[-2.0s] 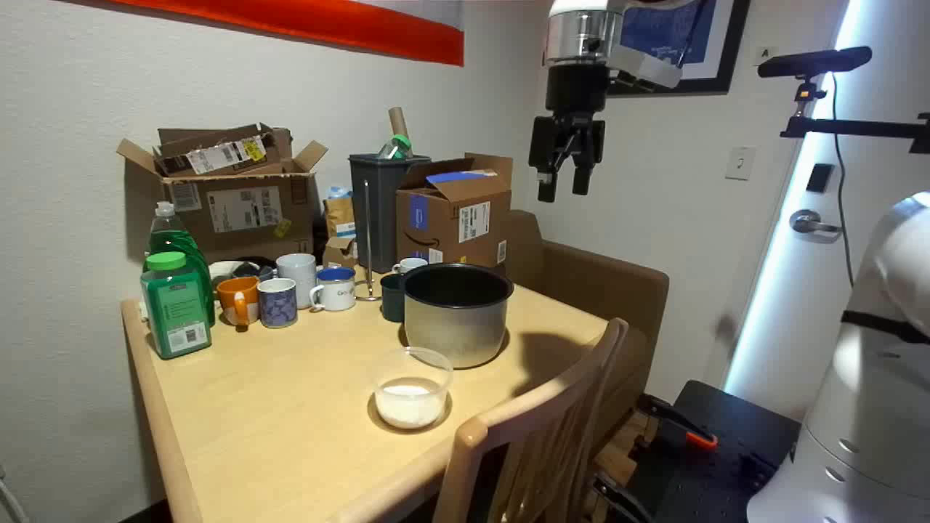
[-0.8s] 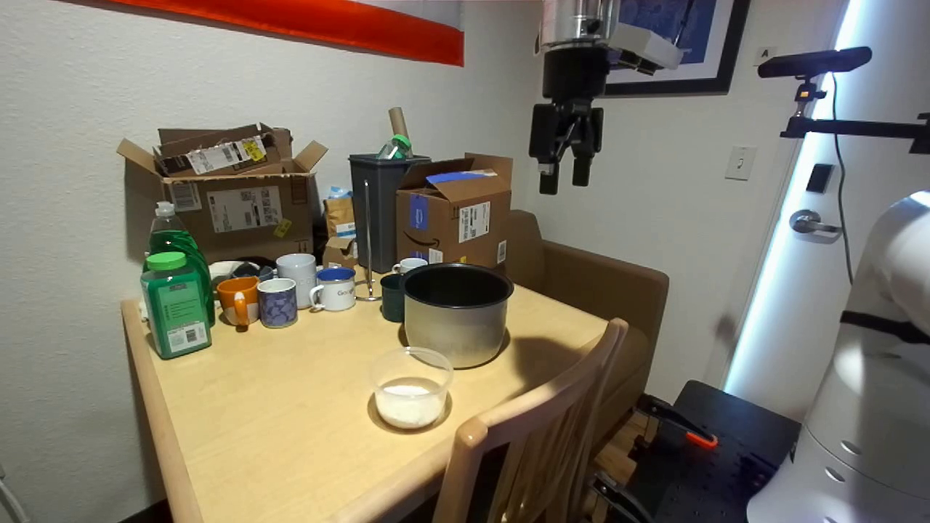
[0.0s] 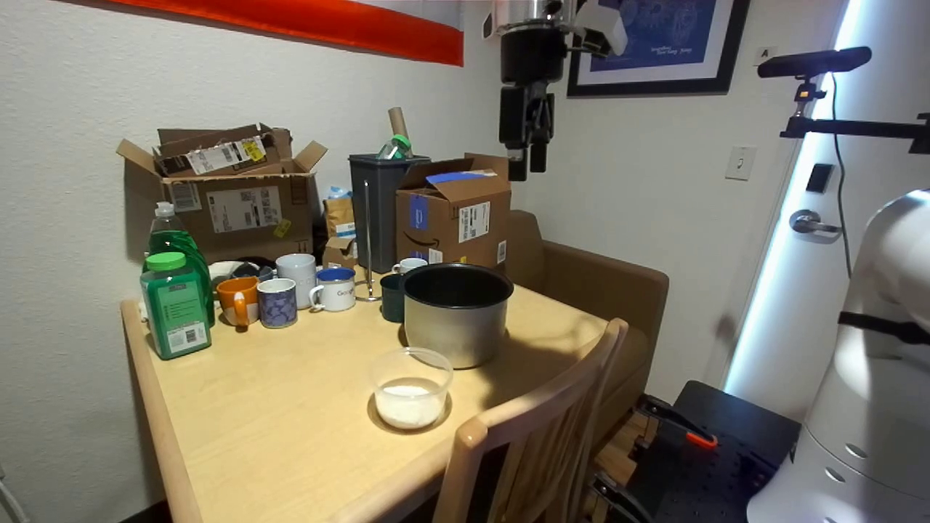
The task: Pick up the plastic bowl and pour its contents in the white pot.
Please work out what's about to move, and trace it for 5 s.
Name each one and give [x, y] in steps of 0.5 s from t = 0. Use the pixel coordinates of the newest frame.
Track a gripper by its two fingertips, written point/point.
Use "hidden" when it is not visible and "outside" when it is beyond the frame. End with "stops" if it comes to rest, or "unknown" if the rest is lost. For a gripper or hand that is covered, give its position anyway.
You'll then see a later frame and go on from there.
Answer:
gripper: [534, 172]/[517, 180] [503, 190]/[485, 204] [500, 189]/[482, 203] [463, 210]/[441, 224] [429, 242]/[404, 258] [412, 261]/[386, 278] [414, 276]/[388, 295] [416, 336]/[386, 358] [402, 389]/[364, 415] [397, 370]/[356, 393] [409, 378]/[370, 406]

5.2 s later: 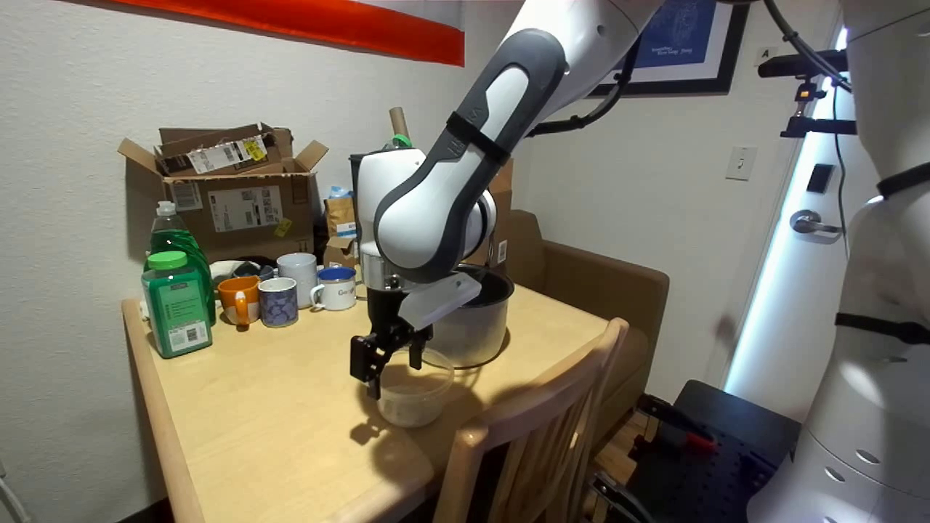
clear plastic bowl: [411, 388] [411, 388] [411, 388] [413, 387] [419, 385] [415, 388] [413, 377] [417, 340] [420, 310] [419, 296] [414, 277]
gripper: [413, 367]/[375, 395] [409, 380]/[373, 413] [407, 379]/[380, 403] [407, 398]/[389, 415] [397, 404]/[394, 407] [392, 402]/[390, 404] [393, 389]/[390, 391] [395, 349]/[392, 351] [396, 305]/[394, 306] [397, 307]/[395, 309] [392, 297]/[389, 298]

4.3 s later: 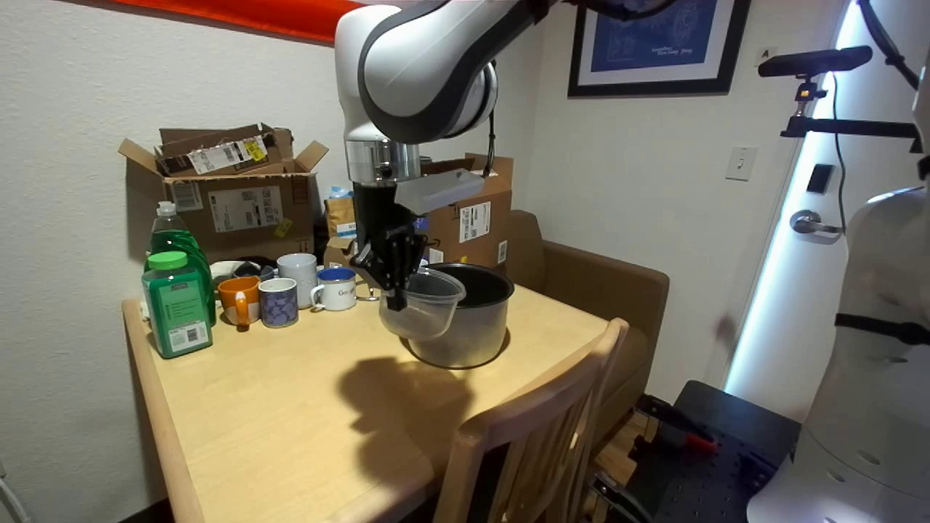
clear plastic bowl: [421, 302] [416, 284] [410, 265] [406, 250] [408, 249] [413, 260] [413, 265] [411, 260] [420, 247] [426, 240] [427, 237]
gripper: [397, 306]/[394, 307] [396, 305]/[393, 307] [388, 269]/[385, 270] [391, 243]/[389, 243] [396, 237]/[394, 236] [403, 251]/[401, 250] [405, 254]/[403, 253] [401, 249]/[399, 248] [414, 232]/[412, 231] [430, 216]/[429, 214] [418, 230]/[417, 228]

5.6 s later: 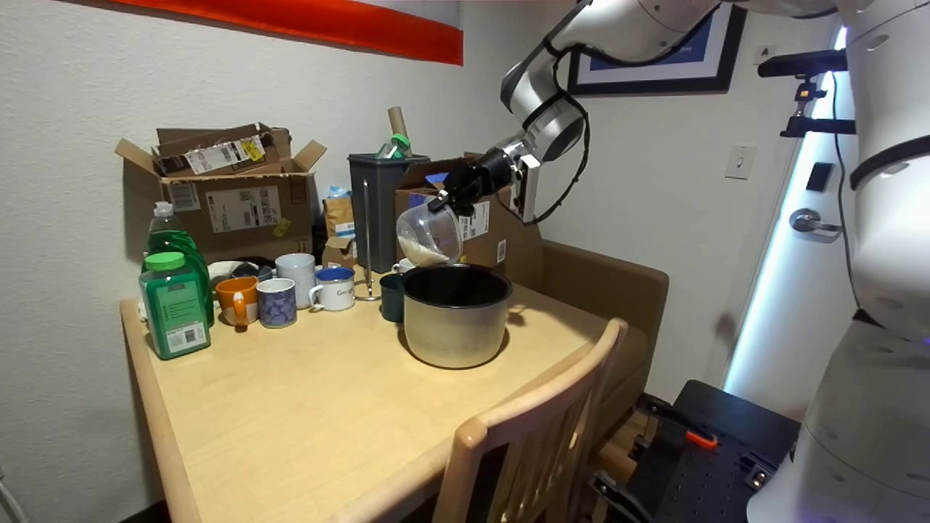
clear plastic bowl: [429, 235] [424, 243] [427, 251] [436, 251] [442, 249] [444, 246] [445, 240] [448, 234] stops
gripper: [432, 214]/[431, 211] [430, 221]/[430, 218] [433, 230]/[434, 227] [448, 229]/[449, 226] [455, 229]/[456, 226] [456, 226]/[457, 223] [457, 219]/[458, 216] [460, 213]/[462, 210] stops

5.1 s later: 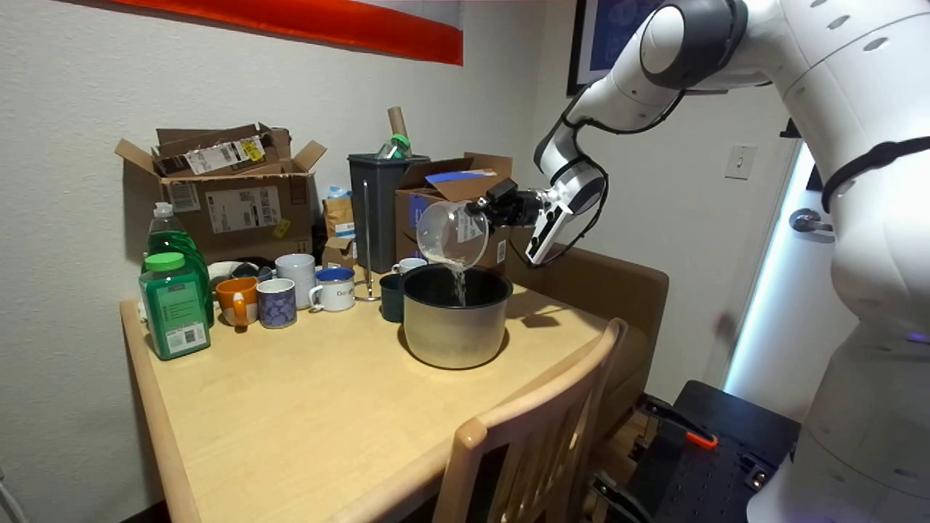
clear plastic bowl: [452, 235] [457, 234] [458, 233] [460, 236] [460, 236] [456, 229] [441, 210] [415, 204] [397, 218] [376, 245] [365, 286]
gripper: [467, 214]/[469, 211] [472, 211]/[474, 208] [475, 211]/[477, 208] [477, 215]/[479, 212] [478, 216]/[480, 214] [476, 210]/[478, 207] [461, 189]/[462, 186] [429, 179]/[430, 176] [405, 193]/[405, 191] [376, 224]/[375, 222] [356, 272]/[354, 271]

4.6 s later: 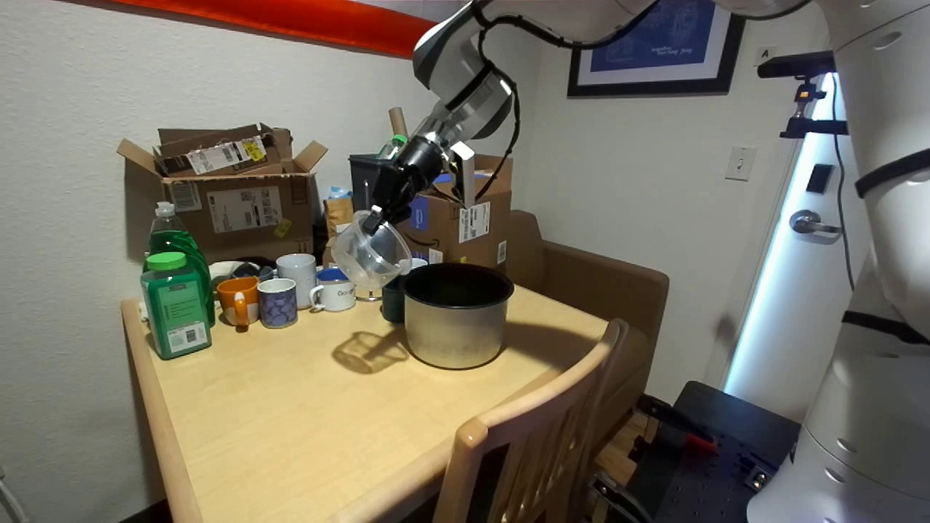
clear plastic bowl: [371, 251] [363, 295] [363, 320] [366, 340] [363, 350] [360, 355] stops
gripper: [370, 233]/[369, 231] [354, 281]/[353, 280] [351, 312]/[349, 312] [353, 339]/[351, 341] [348, 354]/[346, 356] [344, 364]/[342, 367] [343, 366]/[341, 368] [344, 364]/[337, 371] [347, 352]/[326, 377] [344, 327]/[317, 355] [355, 325]/[328, 351]

